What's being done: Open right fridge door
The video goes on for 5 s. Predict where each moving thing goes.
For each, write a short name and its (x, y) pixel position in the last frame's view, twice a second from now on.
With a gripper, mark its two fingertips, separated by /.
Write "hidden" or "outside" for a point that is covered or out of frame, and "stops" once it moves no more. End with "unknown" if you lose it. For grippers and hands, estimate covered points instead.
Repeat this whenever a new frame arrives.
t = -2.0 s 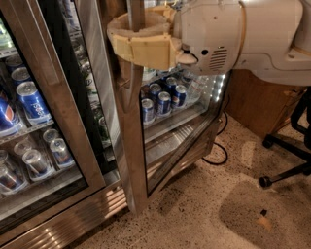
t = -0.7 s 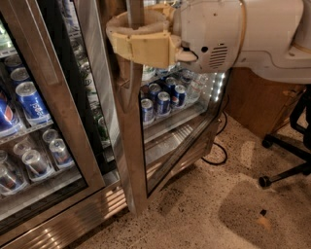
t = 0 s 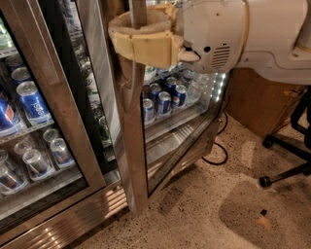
steel-framed glass fridge door: (157, 88) (157, 88) (157, 88) (154, 86) (154, 86) (157, 88) (163, 89) (168, 91) stops
robot gripper with yellow fingers: (110, 29)/(111, 24) (108, 30)/(109, 24) (108, 30)/(109, 24) (103, 60)/(114, 8) (103, 82)/(122, 2) (106, 100)/(132, 0) (99, 120)/(145, 0) (91, 128)/(152, 0) (87, 132)/(153, 0) stops

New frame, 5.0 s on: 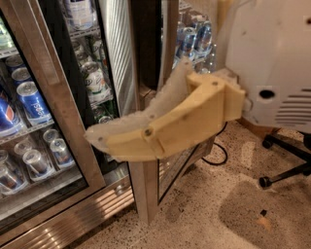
robot gripper with yellow fingers: (86, 134)/(152, 0) (85, 134)/(152, 0) (85, 134)/(152, 0) (85, 134)/(152, 0) (85, 134)/(152, 0) (85, 134)/(152, 0) (85, 134)/(152, 0) (85, 134)/(152, 0) (85, 134)/(152, 0) (107, 127)/(178, 0) outside

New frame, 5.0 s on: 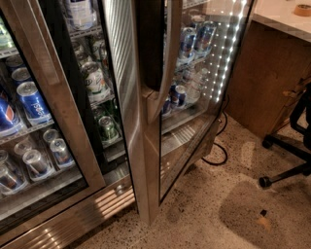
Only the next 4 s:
steel-framed glass fridge door: (170, 91) (174, 92) (177, 93) (190, 95) (203, 100) (241, 103) (261, 114) (269, 121) (273, 113)

